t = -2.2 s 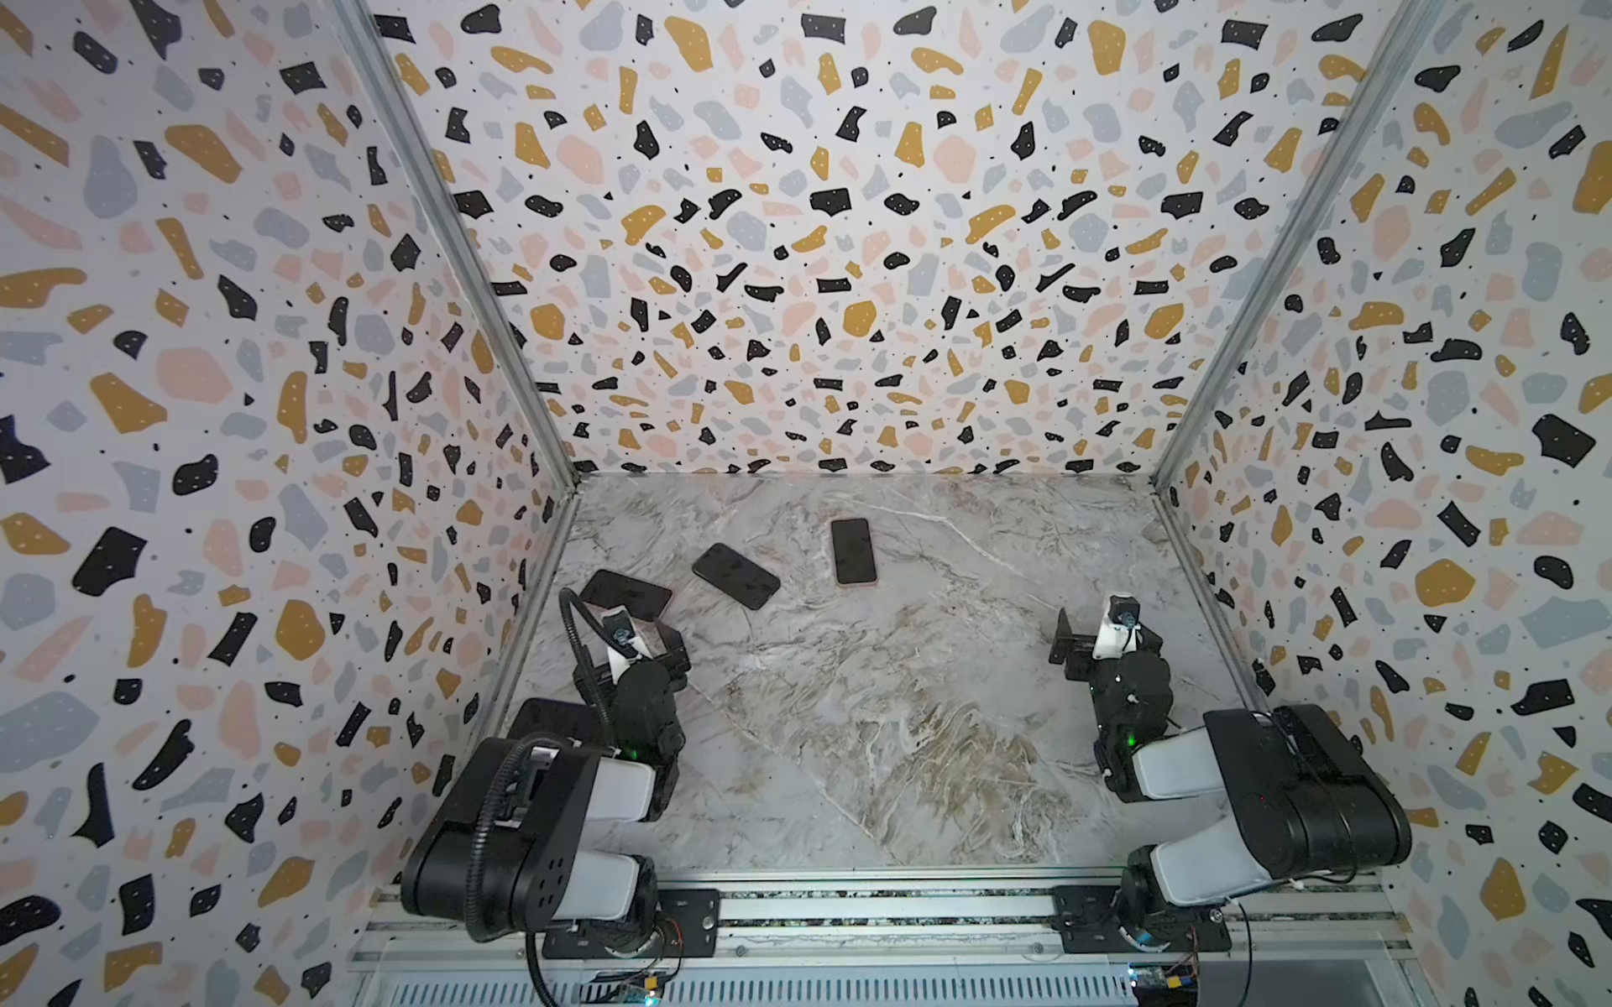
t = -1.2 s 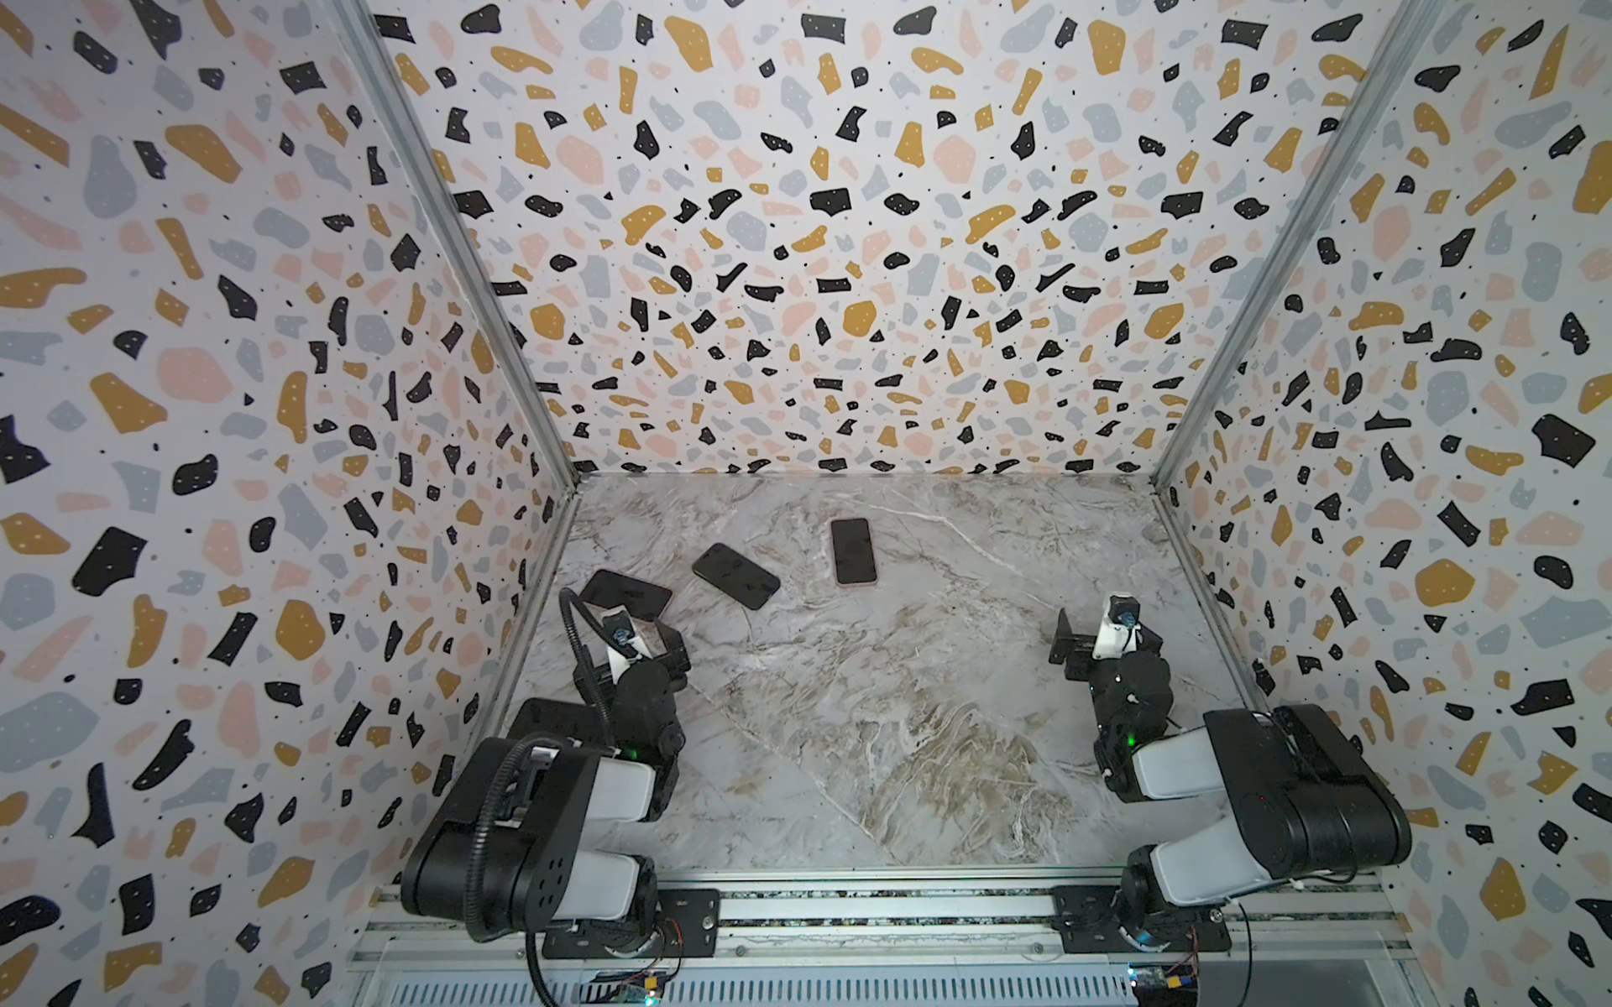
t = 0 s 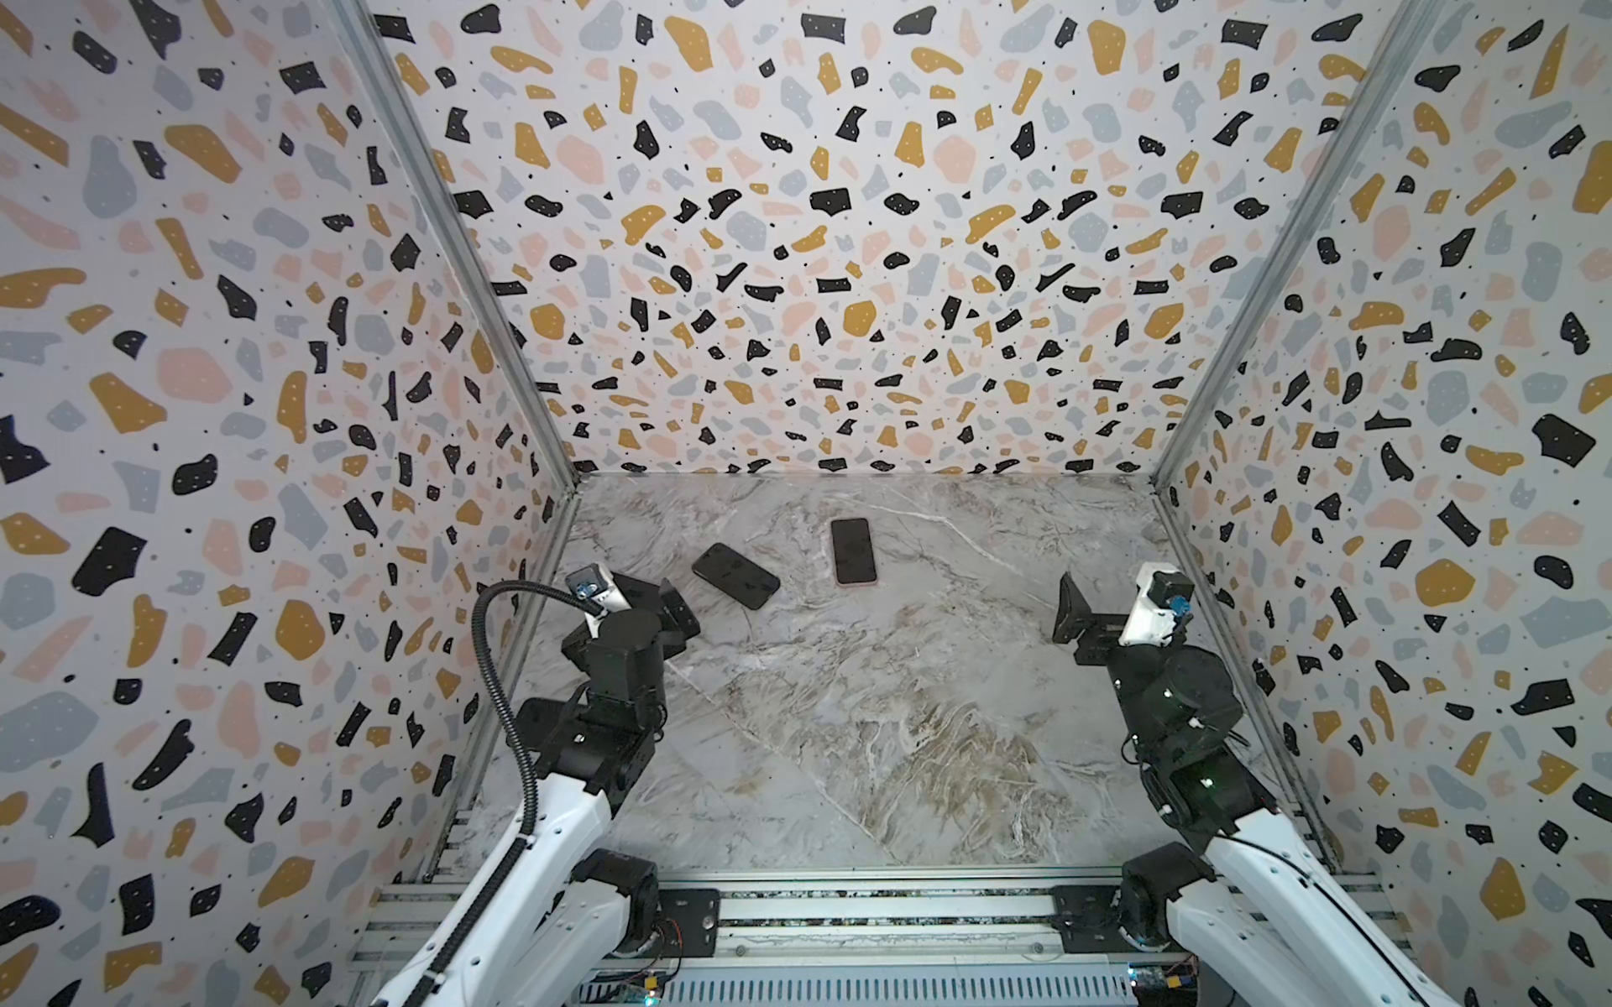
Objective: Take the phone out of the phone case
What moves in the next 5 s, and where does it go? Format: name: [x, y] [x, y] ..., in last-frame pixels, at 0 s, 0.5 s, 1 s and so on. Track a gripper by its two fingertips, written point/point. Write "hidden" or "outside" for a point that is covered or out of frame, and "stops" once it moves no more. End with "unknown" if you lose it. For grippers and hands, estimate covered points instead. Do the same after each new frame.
robot's left gripper: [598, 617]/[665, 584] [604, 672]/[665, 630] [576, 711]/[633, 660] [562, 712]/[617, 658] [569, 736]/[611, 675] [562, 769]/[594, 703] [556, 779]/[586, 714] [552, 770]/[583, 706] [552, 765]/[585, 704] [553, 754]/[582, 700] [564, 746]/[585, 705]
robot's right gripper: [1064, 578]/[1134, 581] [1046, 616]/[1110, 612] [1041, 626]/[1105, 621] [1037, 629]/[1100, 623] [1033, 631]/[1095, 623] [1029, 634]/[1090, 625] [1025, 636]/[1085, 626] [1020, 639]/[1078, 627] [1014, 642]/[1072, 629] stops

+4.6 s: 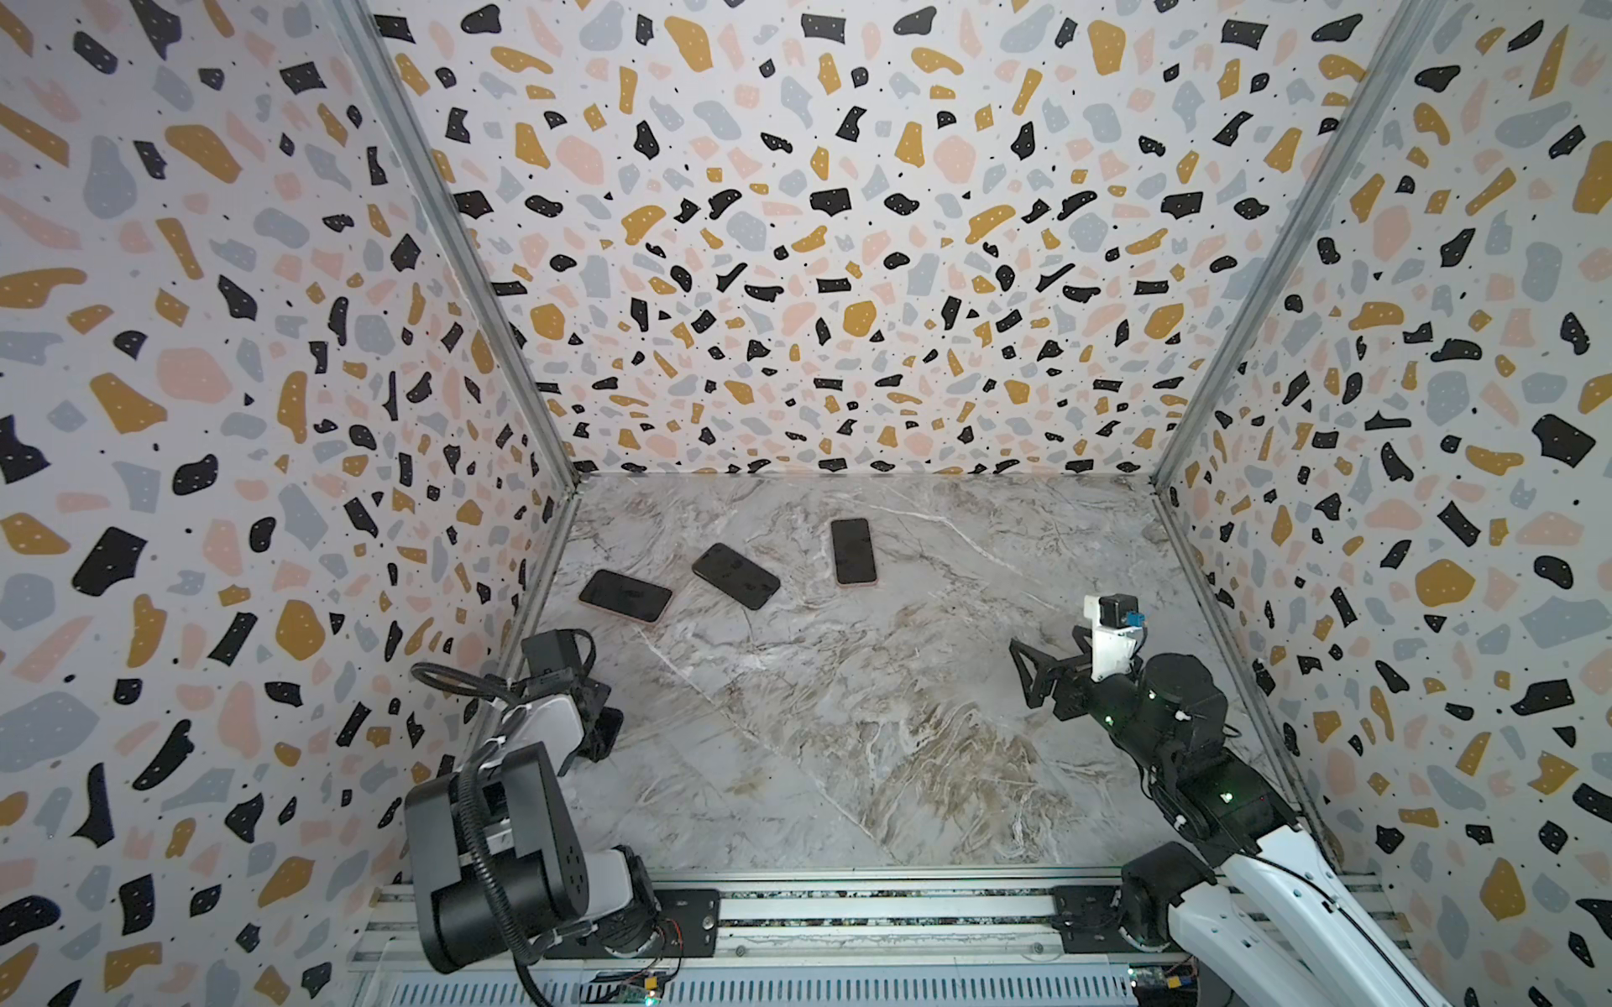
black phone in case: [574, 723] [582, 715] [589, 705] [589, 703] [587, 698] [587, 697] [587, 697] [587, 700] [589, 702] [616, 696] [651, 688]
robot's left gripper: [555, 753]/[581, 702] [569, 743]/[588, 705] [604, 730]/[623, 697] [587, 743]/[616, 681] [590, 731]/[609, 669] [586, 731]/[595, 670] [585, 733]/[591, 673] [574, 739]/[584, 688] [577, 734]/[587, 689] [600, 716]/[618, 673] [629, 715]/[651, 672]
robot's right gripper: [1012, 645]/[1068, 632] [1007, 647]/[1062, 636] [971, 667]/[1017, 656] [942, 687]/[987, 668] [930, 696]/[974, 673] [917, 706]/[959, 679] [899, 713]/[941, 682] [889, 719]/[930, 685] [875, 720]/[916, 685] [849, 726]/[889, 690] [823, 721]/[862, 689]

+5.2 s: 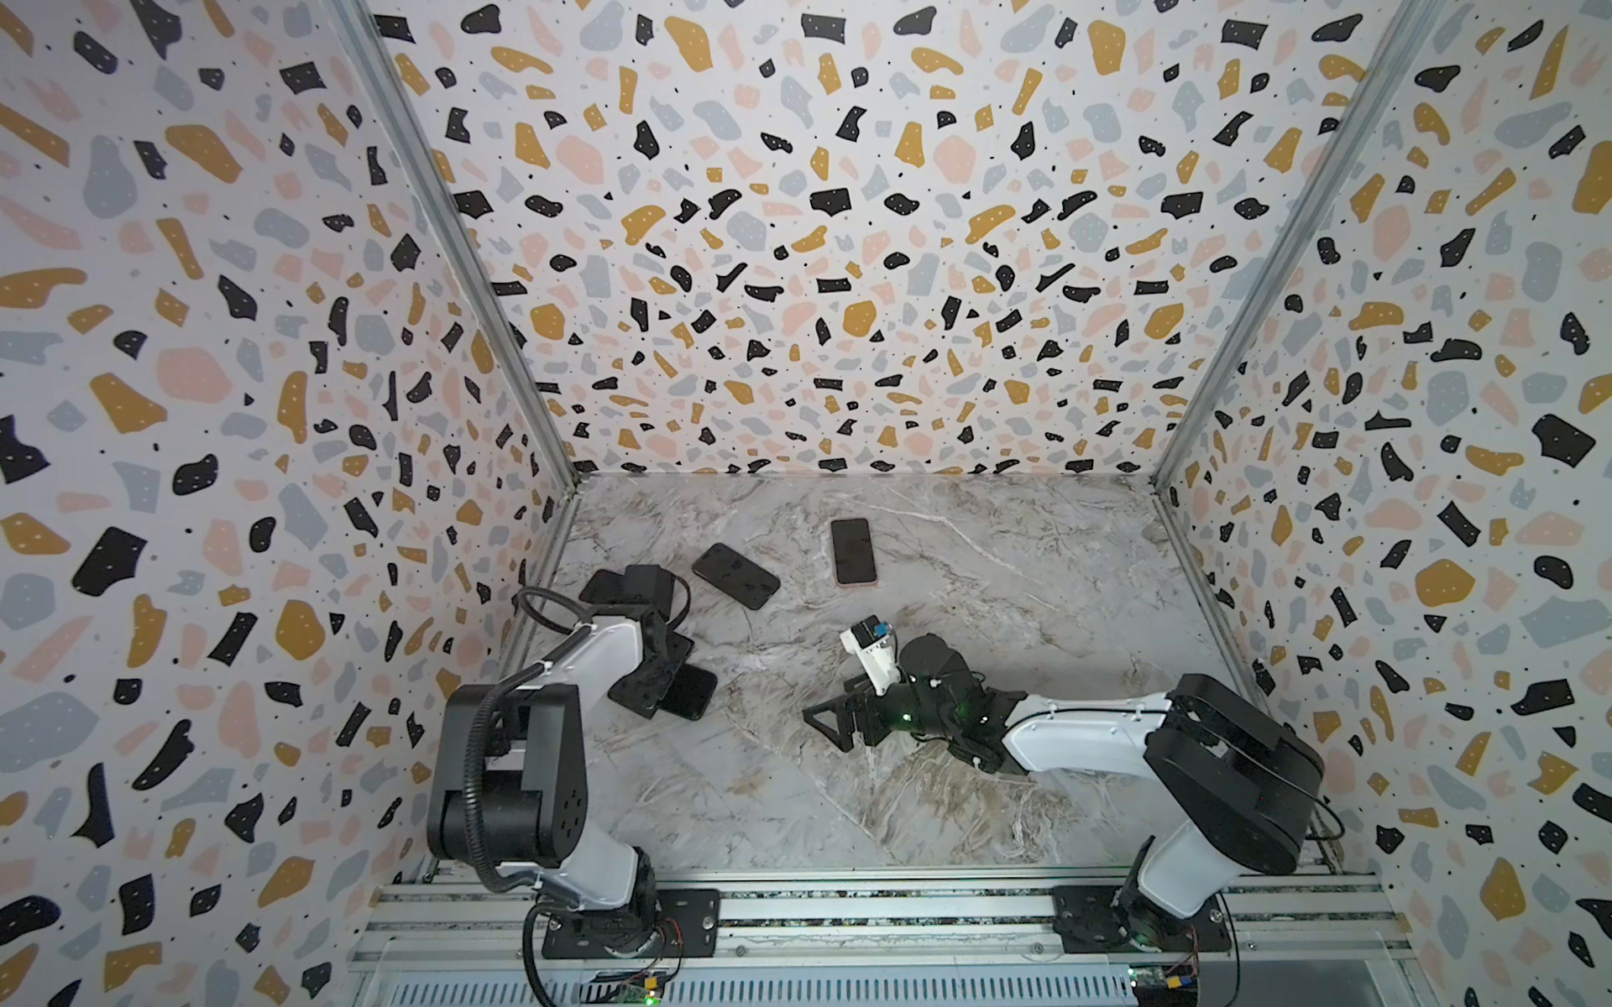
black phone in case: [670, 685] [724, 683] [766, 682] [778, 670] [801, 655] [840, 634] [882, 610] [905, 604] [901, 616] stops
robot's left gripper: [649, 704]/[672, 662] [706, 686]/[735, 648] [747, 692]/[778, 655] [762, 677]/[791, 640] [780, 664]/[810, 631] [799, 630]/[838, 599] [836, 610]/[861, 601] [874, 601]/[887, 602] [891, 603]/[902, 608] [882, 602]/[888, 606] [879, 601]/[879, 602]
robot's right gripper: [804, 716]/[842, 690] [777, 714]/[807, 698] [796, 684]/[814, 685] [799, 682]/[807, 684] [816, 678]/[818, 678] [860, 655]/[863, 654] [930, 629]/[932, 629] [933, 639]/[934, 638] [933, 650]/[934, 648] stops

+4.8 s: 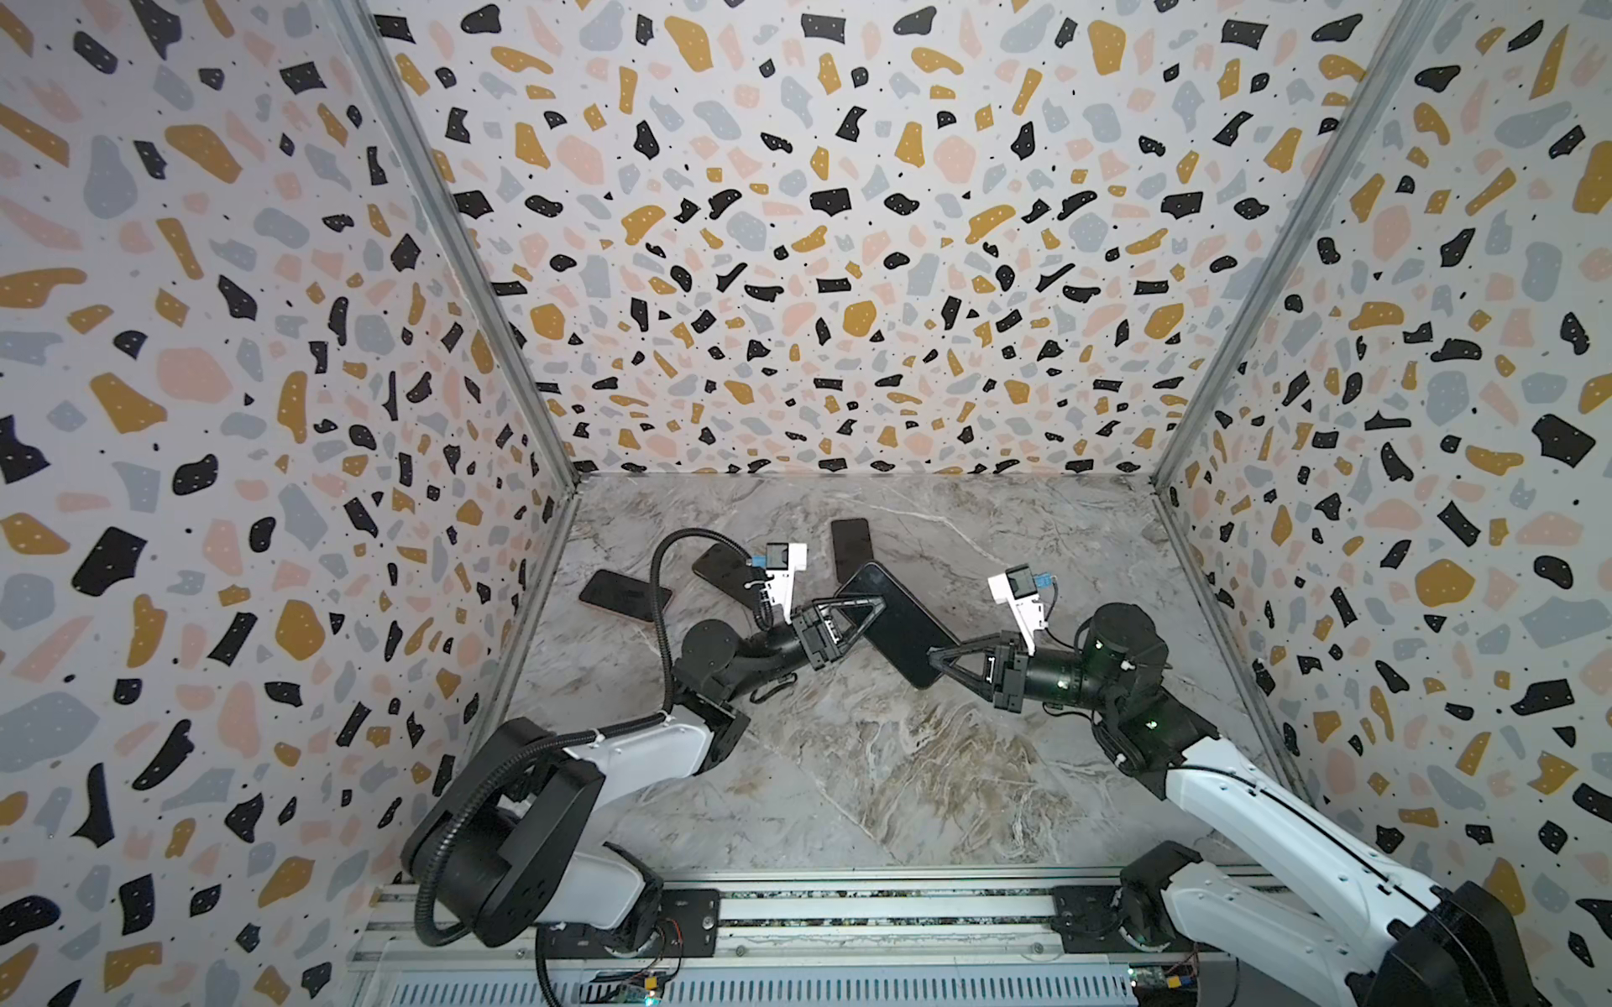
black phone in case: [899, 624] [897, 621] [897, 616] [902, 612] [906, 608] [907, 608] [908, 610] [909, 611] [913, 610] stops
robot's left gripper: [879, 602]/[882, 604] [878, 599]/[877, 600] [871, 591]/[871, 591] [874, 577]/[875, 577] [883, 584]/[883, 584] [883, 585]/[884, 585] [884, 589]/[885, 590] [884, 589]/[885, 590] [890, 590]/[891, 590] [898, 575]/[899, 575] [891, 568]/[893, 567]
robot's right gripper: [932, 656]/[932, 655] [931, 654]/[931, 653] [938, 671]/[942, 652] [930, 718]/[932, 676] [921, 700]/[925, 666] [918, 683]/[920, 672] [920, 680]/[922, 669] [926, 674]/[926, 668] [929, 676]/[931, 669] [929, 660]/[934, 653] [923, 648]/[934, 635]

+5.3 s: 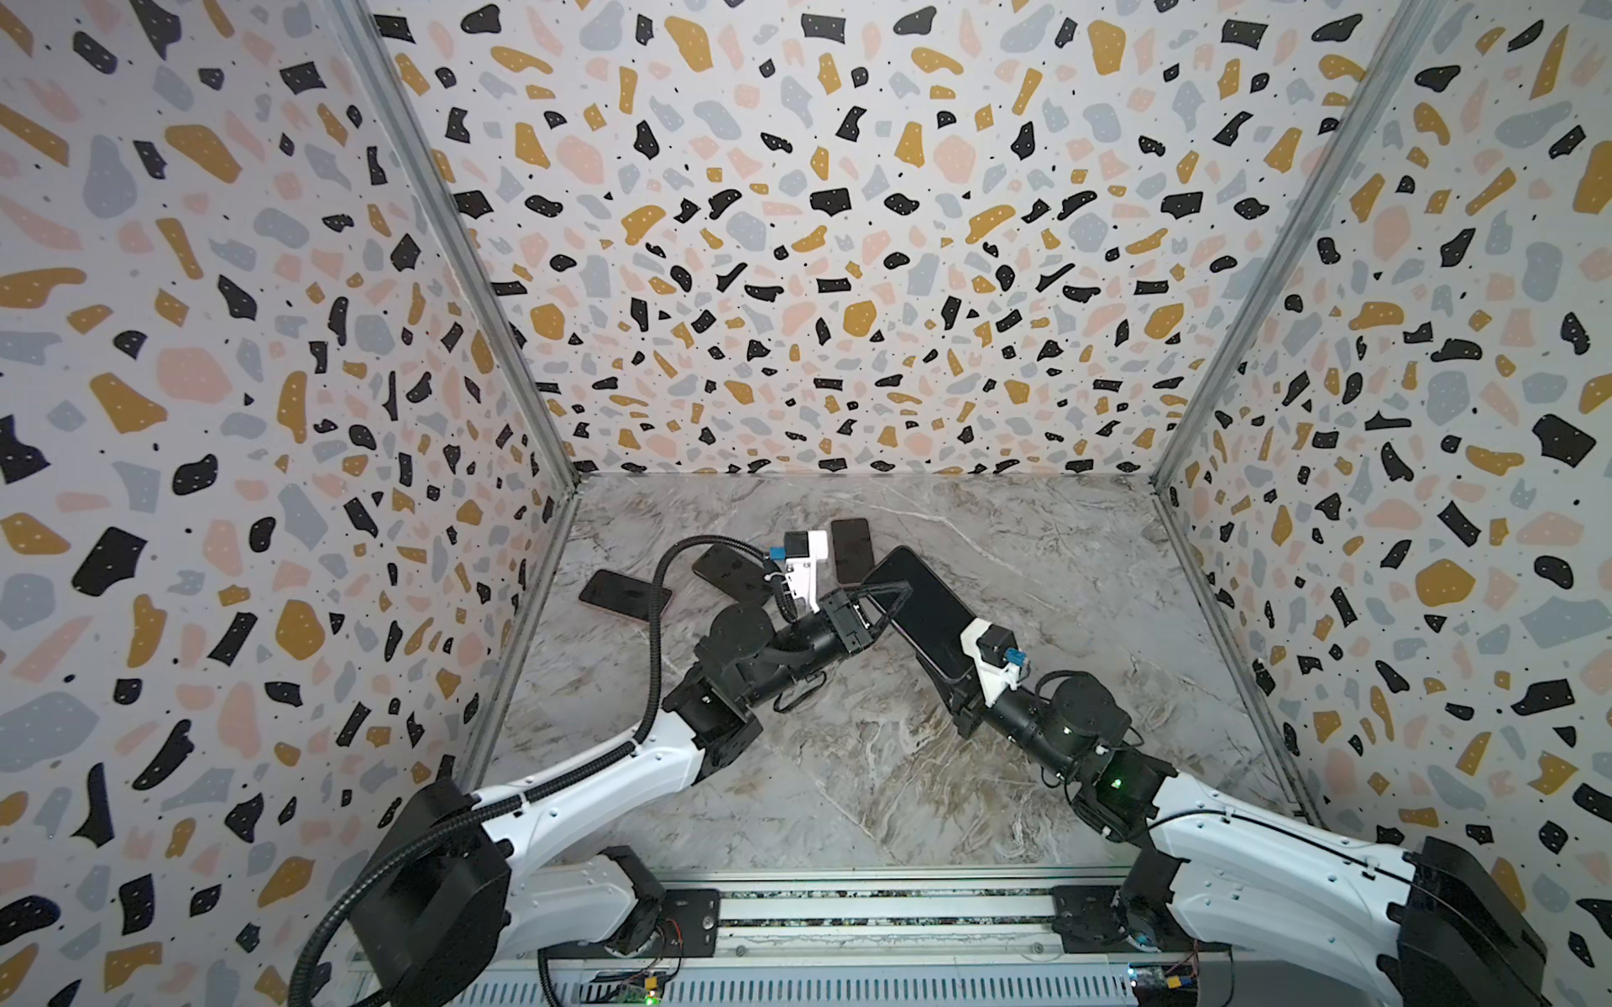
black phone in case: [924, 617] [887, 582] [881, 609] [875, 636] [872, 655] [875, 658] [878, 650] [880, 637] stops
robot's left gripper: [908, 591]/[910, 589] [875, 558]/[878, 558] [868, 602]/[870, 606] [871, 626]/[873, 631] [878, 630]/[880, 634] [880, 634]/[882, 639] [901, 610]/[903, 613] [922, 597]/[924, 599] [905, 582]/[907, 584] [908, 599]/[910, 603] [909, 601]/[910, 604]
robot's right gripper: [919, 651]/[934, 636] [943, 691]/[979, 650] [923, 696]/[948, 646] [898, 726]/[900, 685] [893, 722]/[892, 694] [890, 716]/[889, 706] [888, 718]/[887, 709] [882, 710]/[882, 710] [907, 740]/[912, 690] [895, 711]/[891, 674] [888, 718]/[884, 692]

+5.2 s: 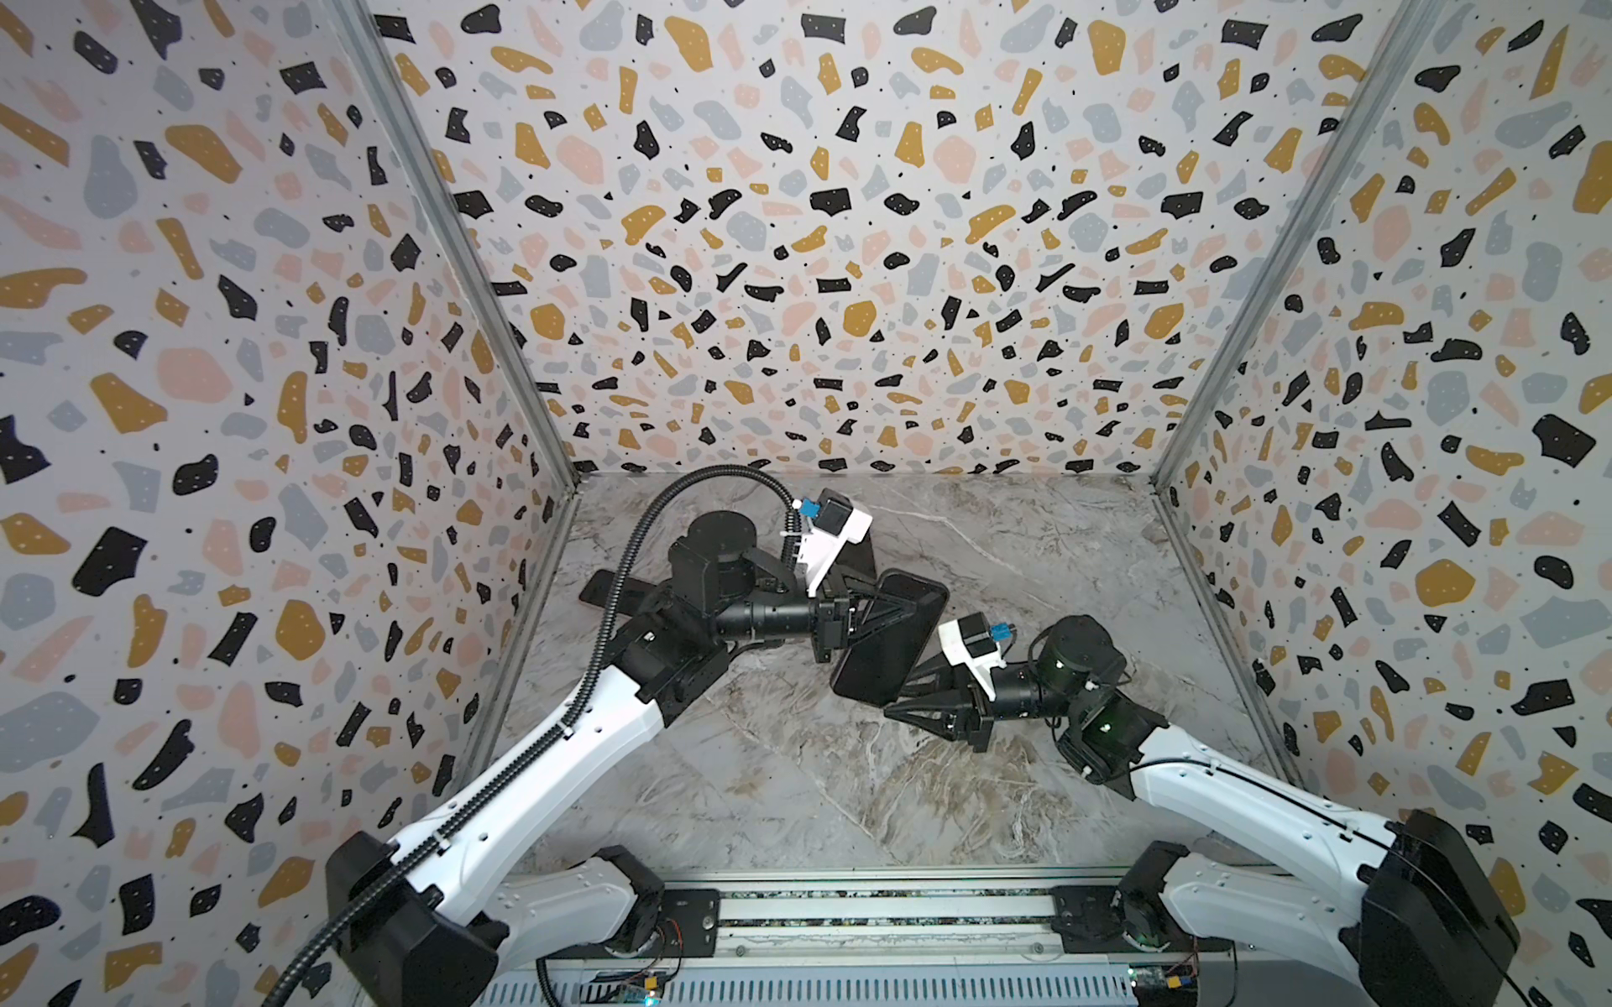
robot's left gripper: [910, 602]/[912, 605] [918, 604]/[919, 607] [935, 593]/[936, 595] [937, 595]/[938, 597] [937, 591]/[938, 593] [934, 581]/[936, 581] [933, 578]/[935, 577] [904, 568]/[905, 567] [905, 562]/[905, 561] [911, 566]/[911, 565] [918, 570]/[918, 568]
robot's right gripper: [885, 713]/[882, 694] [884, 710]/[883, 702] [882, 700]/[882, 692] [884, 698]/[884, 689] [884, 695]/[886, 684] [880, 691]/[883, 677] [902, 715]/[915, 670] [933, 687]/[941, 654] [913, 707]/[914, 679] [910, 701]/[911, 674] [915, 692]/[917, 666]

